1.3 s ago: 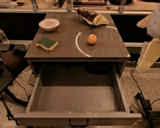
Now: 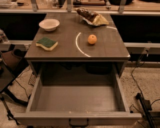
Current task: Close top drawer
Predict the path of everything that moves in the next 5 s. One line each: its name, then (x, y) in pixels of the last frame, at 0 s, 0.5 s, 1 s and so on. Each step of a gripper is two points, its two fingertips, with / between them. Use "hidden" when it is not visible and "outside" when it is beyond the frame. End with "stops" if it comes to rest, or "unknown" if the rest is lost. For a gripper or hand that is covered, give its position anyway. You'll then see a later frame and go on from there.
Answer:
gray top drawer with black handle: (78, 95) (78, 95) (78, 95) (78, 95) (78, 95) (78, 95) (78, 95) (78, 95) (78, 93) (78, 89) (78, 87)
white robot gripper with yellow fingers: outside outside outside outside outside outside outside (98, 126)/(99, 127) (94, 122)/(96, 126) (88, 114)/(89, 119) (88, 112)/(89, 116)

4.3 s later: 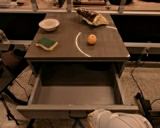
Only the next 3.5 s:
gray top drawer with black handle: (78, 89) (78, 88) (78, 85) (78, 82) (78, 75) (78, 73) (78, 69) (78, 68)
white robot gripper with yellow fingers: (88, 115)/(89, 120) (88, 113)/(89, 117) (88, 108)/(88, 112) (88, 102)/(88, 106) (87, 97)/(88, 100) (89, 91)/(89, 94) (89, 90)/(90, 93) (89, 86)/(90, 89)

